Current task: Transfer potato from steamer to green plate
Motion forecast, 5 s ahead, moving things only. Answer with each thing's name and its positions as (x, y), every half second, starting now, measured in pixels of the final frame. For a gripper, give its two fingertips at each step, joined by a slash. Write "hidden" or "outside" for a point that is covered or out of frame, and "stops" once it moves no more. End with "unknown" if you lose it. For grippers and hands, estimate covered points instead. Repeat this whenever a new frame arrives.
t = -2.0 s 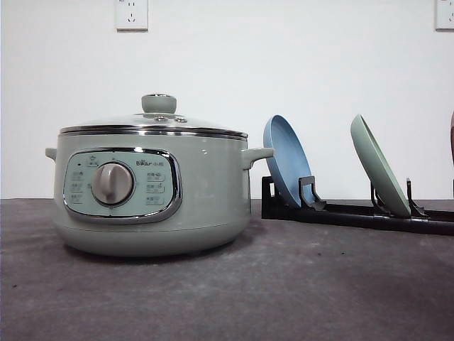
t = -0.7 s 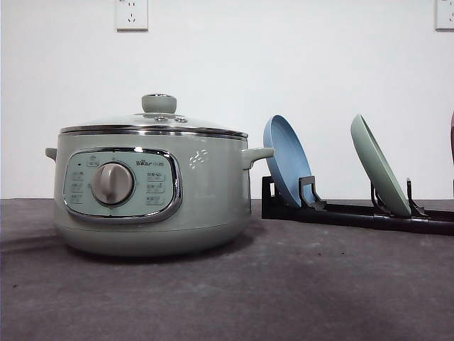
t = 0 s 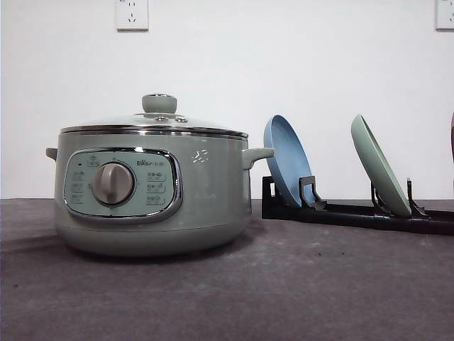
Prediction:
green plate: (381, 166) (381, 166) (381, 166) (381, 166) (381, 166) (381, 166) (381, 166) (381, 166) (381, 166) (380, 158) (397, 61)
right gripper: outside outside outside outside (339, 38)/(395, 67) (327, 73)/(379, 96) (331, 72)/(381, 93) (336, 85)/(382, 106) (344, 114)/(367, 119) (352, 112)/(362, 110) outside

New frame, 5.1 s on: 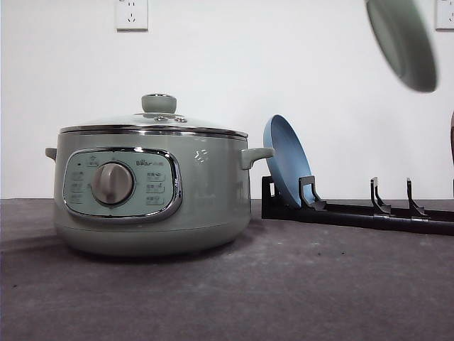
green plate: (401, 37) (444, 2) (433, 6) (415, 119) (397, 259) (395, 269) (392, 278) stops
left gripper: outside outside outside outside outside outside outside (70, 29)/(122, 0) (98, 60)/(155, 38) (133, 98)/(185, 85) (142, 113)/(187, 108)
right gripper: outside outside outside (419, 87)/(425, 78) (374, 271)/(379, 257) outside outside outside outside outside outside

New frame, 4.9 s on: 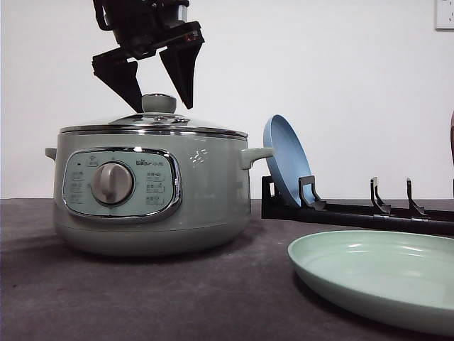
glass steamer lid: (154, 121) (154, 121) (154, 121) (151, 80) (110, 59) (52, 59) (22, 61) (19, 60) stops
left gripper: (142, 113)/(190, 108) (145, 112)/(176, 110) (146, 111)/(176, 110) (140, 64)/(172, 63) (101, 41)/(132, 41) (42, 41)/(74, 43) (6, 42)/(41, 45) stops
right gripper: outside outside outside outside outside outside outside (271, 19)/(314, 35) (149, 78)/(194, 97) (127, 133)/(169, 140) (128, 173)/(168, 173)

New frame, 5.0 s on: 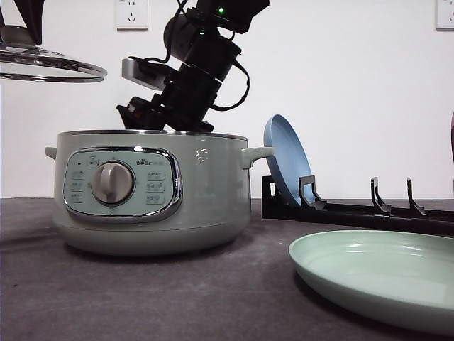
glass steamer lid: (18, 60) (18, 60) (18, 60) (18, 60) (18, 60) (19, 68) (20, 72) (21, 74) (22, 74) (38, 74) (89, 71)
orange-brown potato: hidden hidden hidden (277, 0) (403, 19) (411, 200) (410, 241) (408, 259) stops
left gripper: (3, 42)/(38, 45) (3, 42)/(38, 45) (3, 42)/(38, 45) (3, 42)/(38, 45) (3, 42)/(38, 45) (5, 50)/(40, 53) (5, 55)/(41, 57) (6, 57)/(42, 59) (8, 57)/(44, 59) (27, 56)/(61, 58) (78, 51)/(111, 53)
right gripper: (128, 173)/(168, 173) (156, 125)/(194, 124) (198, 57)/(234, 55) (255, 0)/(292, 0) (375, 23)/(419, 18) (373, 205)/(429, 202) (371, 244)/(429, 242) (359, 174)/(416, 187) (375, 4)/(428, 36) outside outside

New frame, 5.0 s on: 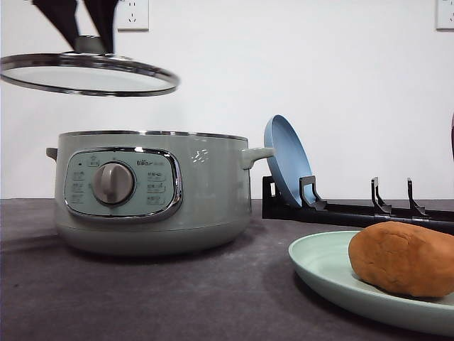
glass steamer lid: (89, 71) (136, 64) (145, 99) (150, 110) (154, 114) (159, 117) (157, 117) (151, 121) stops
left gripper: (78, 51)/(111, 53) (123, 43)/(160, 44) (135, 80)/(171, 81) (140, 92)/(175, 93) (145, 99)/(178, 100) (150, 107)/(182, 107) (147, 107)/(179, 107) (142, 112)/(174, 112) (142, 112)/(174, 112) (112, 44)/(170, 33) outside

